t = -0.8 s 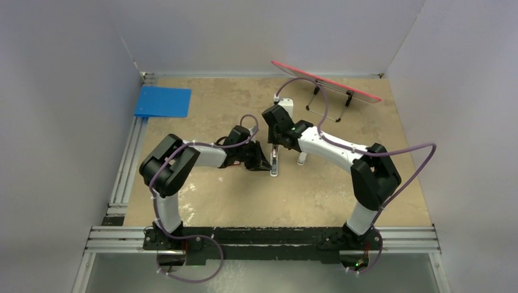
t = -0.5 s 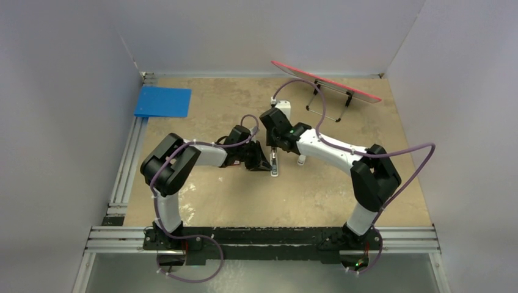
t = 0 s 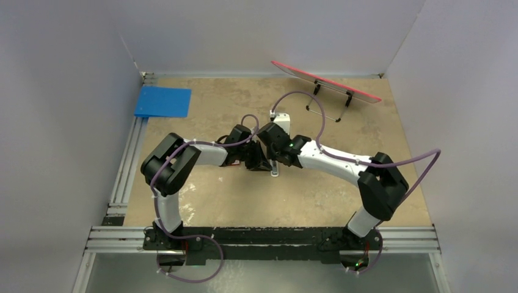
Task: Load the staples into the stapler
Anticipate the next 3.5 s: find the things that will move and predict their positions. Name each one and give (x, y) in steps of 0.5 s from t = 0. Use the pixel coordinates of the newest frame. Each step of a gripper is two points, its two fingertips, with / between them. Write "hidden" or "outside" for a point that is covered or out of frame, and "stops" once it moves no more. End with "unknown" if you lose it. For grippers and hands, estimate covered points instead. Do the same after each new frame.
robot's left gripper: (271, 169)/(272, 168) (271, 169)/(272, 168) (268, 169)/(270, 168) (265, 171)/(268, 170) (260, 173)/(263, 172) (256, 170)/(260, 169) (235, 153)/(247, 152) (189, 128)/(210, 131)
robot's right gripper: (271, 152)/(278, 152) (271, 166)/(278, 166) (269, 169)/(281, 169) (271, 170)/(278, 170) (271, 172)/(277, 172) (266, 165)/(281, 165) (281, 134)/(303, 138) (327, 110)/(352, 121)

